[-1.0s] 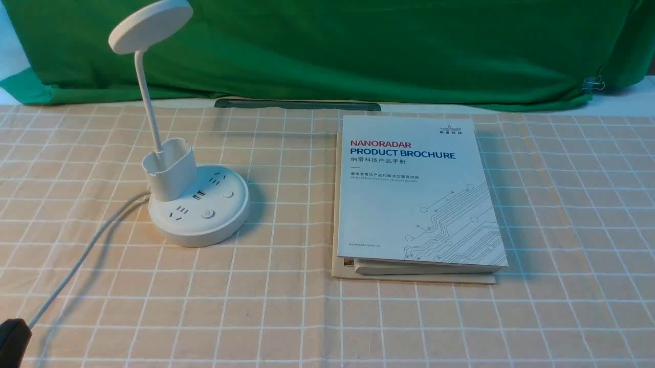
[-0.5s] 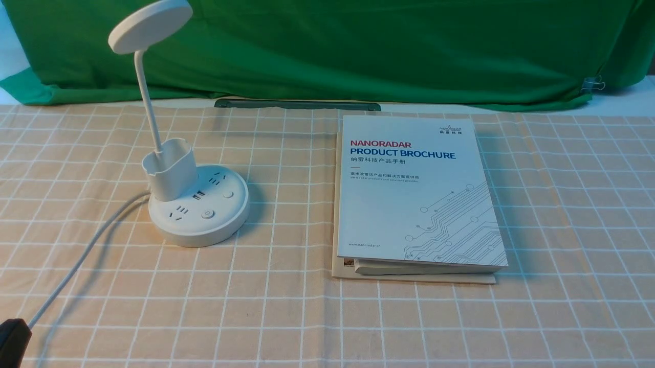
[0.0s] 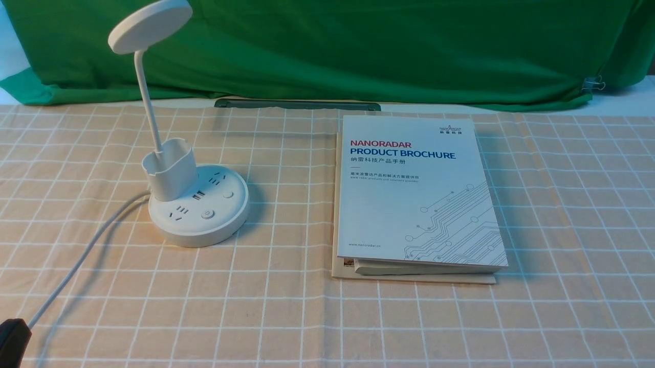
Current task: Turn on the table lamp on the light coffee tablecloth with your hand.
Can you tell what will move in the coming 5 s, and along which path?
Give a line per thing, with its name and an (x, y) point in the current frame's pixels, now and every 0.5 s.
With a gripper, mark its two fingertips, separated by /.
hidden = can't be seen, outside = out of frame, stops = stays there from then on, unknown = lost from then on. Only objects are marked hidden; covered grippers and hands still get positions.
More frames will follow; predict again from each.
robot's left gripper: (25, 327)/(26, 327) outside outside outside (162, 274)/(162, 274) (230, 192)/(230, 192) (246, 176)/(246, 176) (248, 182)/(248, 182) (243, 173)/(243, 173) (242, 187)/(242, 187) (243, 187)/(243, 187)

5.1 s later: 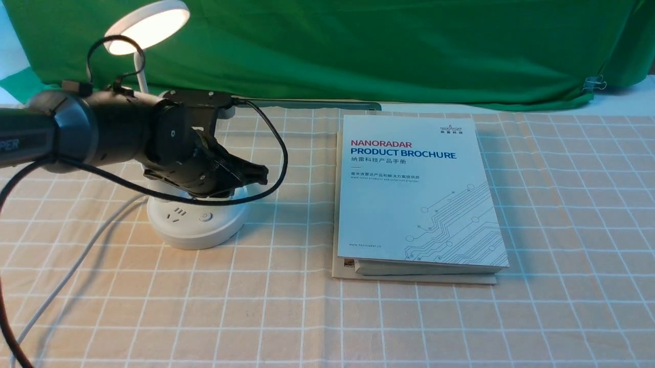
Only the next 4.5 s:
robot's left gripper: (245, 183)/(246, 183) (246, 211)/(246, 211) (138, 215)/(139, 215) (66, 199)/(66, 199) outside (34, 327)/(34, 328) stops

